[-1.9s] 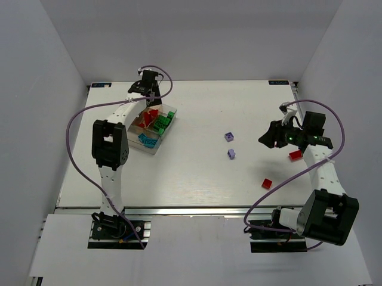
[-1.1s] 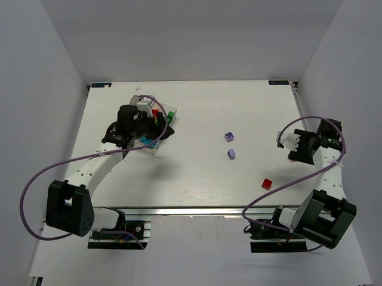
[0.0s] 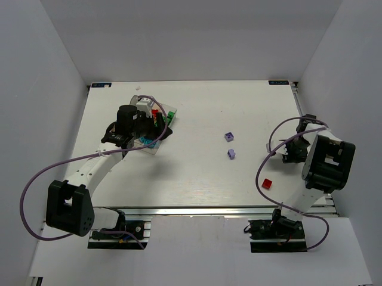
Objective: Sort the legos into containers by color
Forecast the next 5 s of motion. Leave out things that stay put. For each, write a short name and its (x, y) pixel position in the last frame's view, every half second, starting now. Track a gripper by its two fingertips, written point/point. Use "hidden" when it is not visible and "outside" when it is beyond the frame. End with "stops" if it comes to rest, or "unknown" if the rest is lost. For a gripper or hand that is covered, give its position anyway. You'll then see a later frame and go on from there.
long red lego brick: hidden hidden (210, 108) (160, 106) (147, 111) (145, 119) stops
robot's left gripper: (160, 129)/(172, 131) (159, 129)/(171, 131) (146, 117)/(160, 121) (120, 113)/(137, 114) (117, 112)/(134, 113) (116, 112)/(134, 113) (122, 112)/(131, 113) (124, 112)/(137, 113) stops
robot's right gripper: (297, 163)/(294, 152) (288, 153)/(286, 147) (210, 112)/(210, 104) (153, 107)/(155, 101) (145, 106)/(149, 100) (145, 106)/(150, 97) (161, 103)/(161, 102) (229, 163)/(230, 147) (257, 182)/(262, 167) (263, 192)/(270, 180) (254, 161)/(256, 155)

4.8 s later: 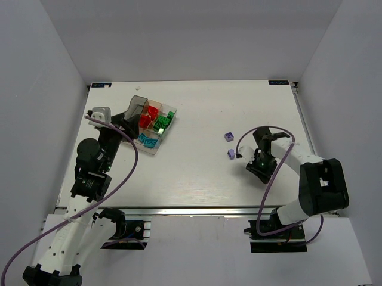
square red lego brick: hidden hidden (140, 113) hidden hidden hidden (147, 115) stops
robot's left gripper: (124, 112)/(138, 114) (119, 113)/(134, 114) (115, 114)/(130, 114) (115, 114)/(130, 114) (121, 114)/(128, 114) (164, 121)/(175, 126) (206, 134)/(220, 138) (215, 131)/(230, 137) (226, 129)/(238, 138) (227, 135)/(232, 140) (207, 126)/(214, 129)
robot's right gripper: (264, 182)/(267, 176) (188, 126)/(188, 119) (137, 119)/(140, 113) (139, 111)/(144, 103) (148, 105)/(149, 103) (213, 95)/(227, 84) (254, 138)/(258, 138) (258, 134)/(264, 133) (261, 133)/(267, 132) (263, 133)/(269, 132) (265, 135)/(265, 135)

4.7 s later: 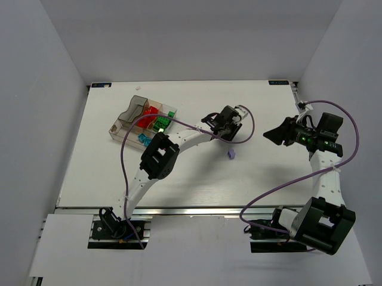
robot's left gripper: (226, 134)/(232, 138) (182, 107)/(189, 108) (131, 110)/(138, 109) (122, 110)/(136, 108) (139, 113)/(141, 113) (134, 119)/(148, 118) (129, 116)/(143, 115) (116, 115)/(131, 113) (109, 115)/(125, 113) stops
robot's right gripper: (264, 133)/(270, 132) (262, 136)/(262, 136) (258, 138)/(258, 138) (255, 140)/(259, 138) (240, 148)/(245, 144) (227, 156)/(239, 148) (227, 151)/(231, 149) (168, 112)/(169, 107) (137, 118)/(139, 113) (128, 116)/(130, 112) (128, 119)/(130, 115)

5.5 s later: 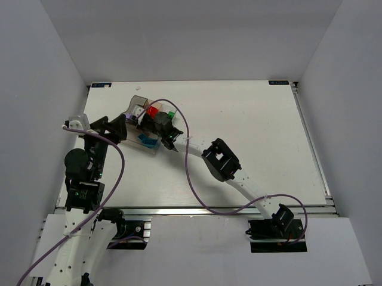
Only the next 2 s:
robot's left gripper: (107, 115)/(123, 113) (105, 116)/(121, 113) (105, 116)/(120, 113) (119, 114)/(119, 114) (144, 118)/(159, 127)
robot's right gripper: (129, 118)/(131, 114) (129, 120)/(132, 114) (129, 120)/(133, 112) (149, 93)/(149, 93) (219, 155)/(228, 139)

